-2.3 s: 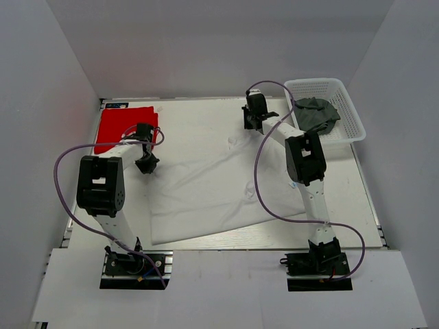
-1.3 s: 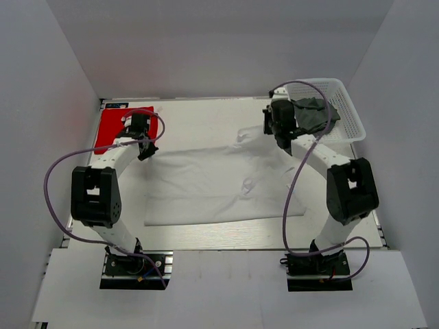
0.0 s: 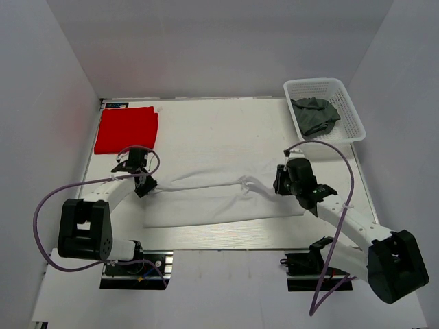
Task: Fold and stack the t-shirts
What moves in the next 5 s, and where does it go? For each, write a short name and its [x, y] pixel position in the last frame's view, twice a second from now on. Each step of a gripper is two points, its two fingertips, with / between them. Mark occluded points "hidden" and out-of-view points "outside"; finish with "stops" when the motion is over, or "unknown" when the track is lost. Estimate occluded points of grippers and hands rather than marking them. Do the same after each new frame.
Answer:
white t-shirt: [223, 197] [223, 197] [222, 197] [221, 198] [220, 199] [220, 199] [220, 199] [220, 195] [221, 184] [222, 176] [220, 177]
robot's left gripper: [146, 192]/[152, 188] [140, 168]/[155, 152] [167, 185]/[183, 172] [166, 187]/[182, 175] [158, 163]/[176, 152] [158, 167]/[175, 158] [173, 176]/[191, 171] [178, 194]/[198, 190] [199, 215]/[219, 212] [197, 203]/[219, 202] [177, 212]/[199, 207]
robot's right gripper: [274, 184]/[279, 184] [258, 183]/[276, 180] [230, 188]/[243, 184] [235, 204]/[248, 200] [227, 177]/[240, 171] [222, 190]/[233, 190] [233, 173]/[250, 172] [251, 185]/[270, 190] [233, 141]/[251, 140] [218, 138]/[231, 128] [225, 139]/[242, 132]

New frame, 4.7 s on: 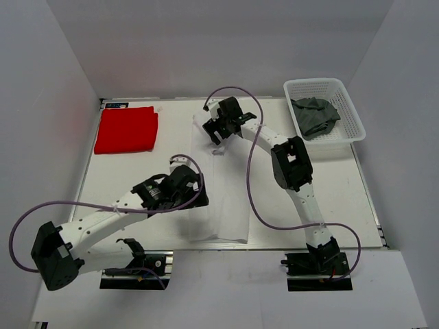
white t-shirt: [220, 178] [220, 176] [220, 176] [219, 176] [219, 173] [219, 160] [219, 155] stops
robot's left gripper: [185, 203]/[208, 200] [178, 224]/[200, 221] [185, 244]/[201, 242] [193, 243]/[197, 242] [197, 233]/[197, 233] [198, 192]/[198, 192] [198, 158]/[198, 158] [198, 151]/[198, 151] [176, 149]/[196, 143] [174, 181]/[194, 175] [174, 182]/[194, 175]
robot's right gripper: [213, 139]/[226, 127] [234, 175]/[253, 171] [236, 239]/[253, 235] [239, 239]/[249, 238] [237, 229]/[237, 229] [234, 190]/[234, 190] [237, 163]/[237, 163] [239, 154]/[240, 154] [228, 154]/[247, 151] [205, 162]/[220, 158] [197, 152]/[209, 149]

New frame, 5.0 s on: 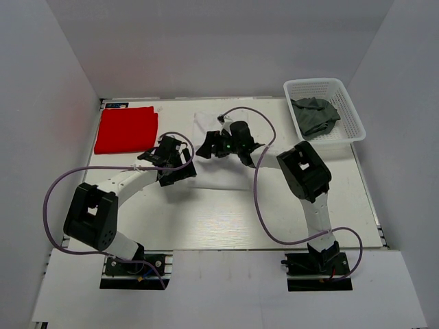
white t-shirt: [219, 151] [219, 151] [219, 151] [220, 160] [220, 171] [222, 168] [225, 164] [226, 152] [227, 144] [231, 139] [233, 138]
robot's left gripper: [174, 182]/[194, 175] [181, 184]/[195, 180] [189, 185]/[192, 184] [192, 184]/[192, 184] [192, 201]/[192, 201] [195, 177]/[195, 177] [194, 150]/[194, 150] [194, 134]/[194, 134] [202, 119]/[202, 119] [195, 121]/[211, 115] [212, 120]/[228, 116]
robot's right gripper: [197, 152]/[209, 150] [213, 152]/[227, 149] [235, 183]/[253, 183] [244, 187]/[244, 187] [246, 198]/[246, 198] [250, 180]/[250, 180] [255, 157]/[255, 157] [256, 141]/[256, 141] [253, 125]/[253, 125] [247, 118]/[261, 124] [239, 121]/[253, 125]

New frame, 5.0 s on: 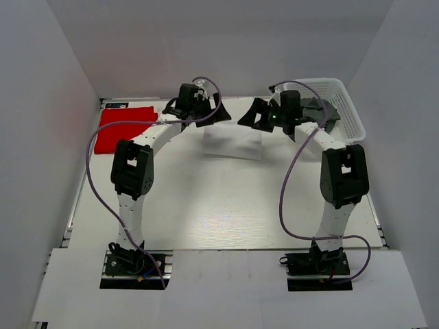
white t-shirt: [233, 138] [230, 147] [219, 161] [216, 165] [214, 165] [202, 162] [172, 136] [156, 126] [152, 120] [143, 121] [136, 122]
robot's left gripper: [214, 122]/[230, 118] [212, 154]/[226, 148] [186, 175]/[205, 170] [178, 161]/[197, 157] [191, 161]/[191, 161] [179, 152]/[179, 152] [154, 114]/[154, 114] [138, 100]/[138, 100] [138, 97]/[138, 97] [121, 100]/[121, 100] [108, 114]/[116, 113]
robot's right gripper: [239, 122]/[251, 126] [236, 148]/[247, 153] [242, 179]/[257, 181] [243, 173]/[259, 172] [249, 171]/[266, 170] [253, 171]/[271, 169] [255, 171]/[273, 170] [255, 169]/[273, 167] [254, 168]/[272, 167] [252, 165]/[270, 164] [250, 163]/[268, 163]

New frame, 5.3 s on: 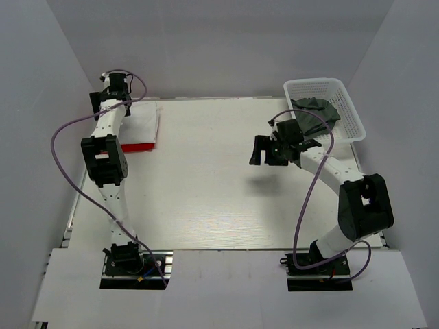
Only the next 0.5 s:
robot's left gripper: [96, 118]/[116, 116] [126, 124]/[146, 116]

